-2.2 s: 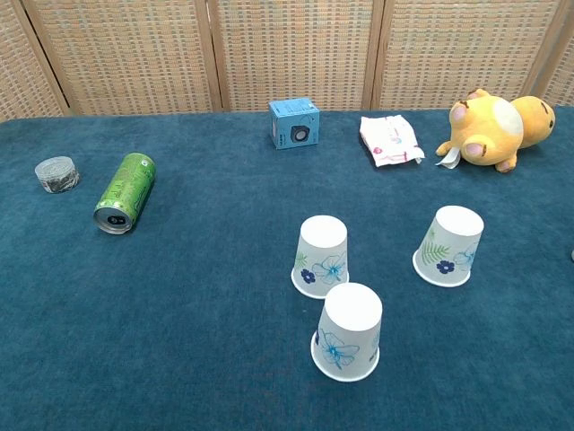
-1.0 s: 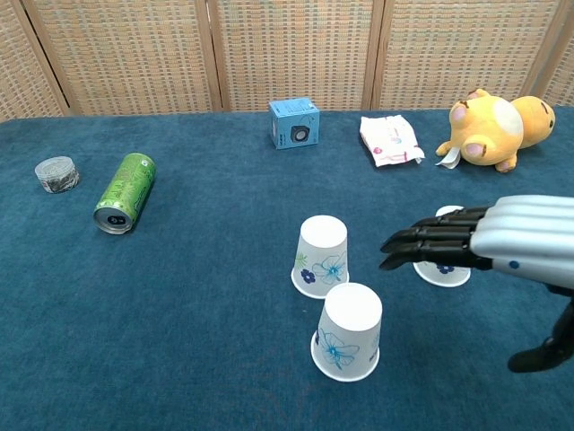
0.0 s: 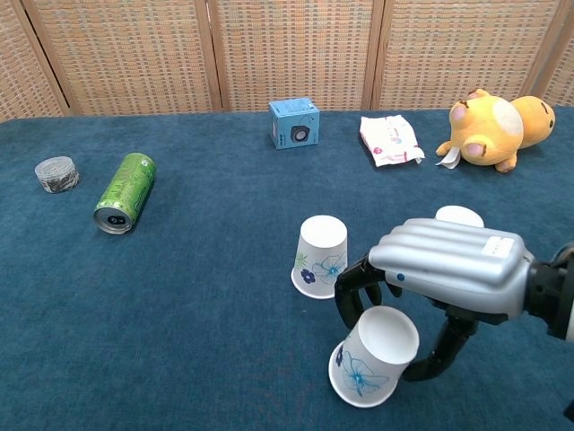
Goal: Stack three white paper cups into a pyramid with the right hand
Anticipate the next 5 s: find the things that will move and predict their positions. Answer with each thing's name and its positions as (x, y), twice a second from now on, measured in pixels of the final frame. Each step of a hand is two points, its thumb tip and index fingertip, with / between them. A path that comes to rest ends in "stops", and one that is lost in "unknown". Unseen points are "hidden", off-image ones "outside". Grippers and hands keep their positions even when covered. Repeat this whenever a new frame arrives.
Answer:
white paper cup with blue flower print: (372, 357) (357, 254) (367, 148) (370, 170) (368, 208) (377, 229) (383, 244) (376, 249) stops
silver robot hand with black fingers: (404, 374)/(356, 329) (383, 274)/(345, 219) (382, 161)/(360, 116) (381, 180)/(357, 144) (382, 218)/(350, 186) (393, 239)/(357, 210) (401, 252)/(362, 224) (393, 261)/(338, 220) (421, 245)/(340, 181) (484, 231)/(398, 157) (498, 257)/(417, 187)

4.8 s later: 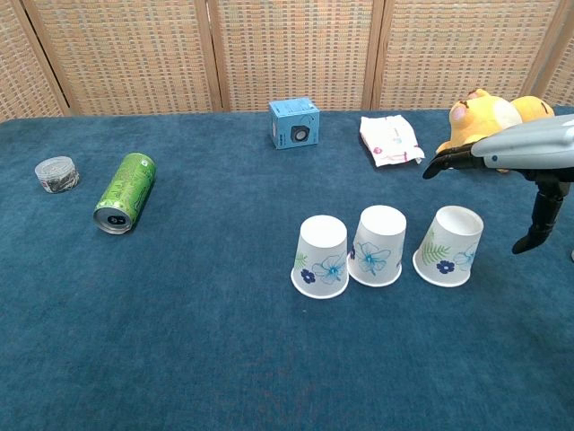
white paper cup with green fern print: (448, 247) (448, 247) (448, 247) (442, 227) (397, 175) (348, 178) (339, 194) (352, 195) (363, 194) stops
silver robot hand with black fingers: (513, 251)/(424, 177) (474, 266)/(406, 202) (465, 262)/(427, 227) (453, 242)/(424, 209) (409, 193)/(374, 155) (361, 196)/(325, 158) (351, 211)/(317, 176) (363, 210)/(330, 177) (375, 209)/(340, 177) (383, 205)/(340, 174) (402, 194)/(347, 157)

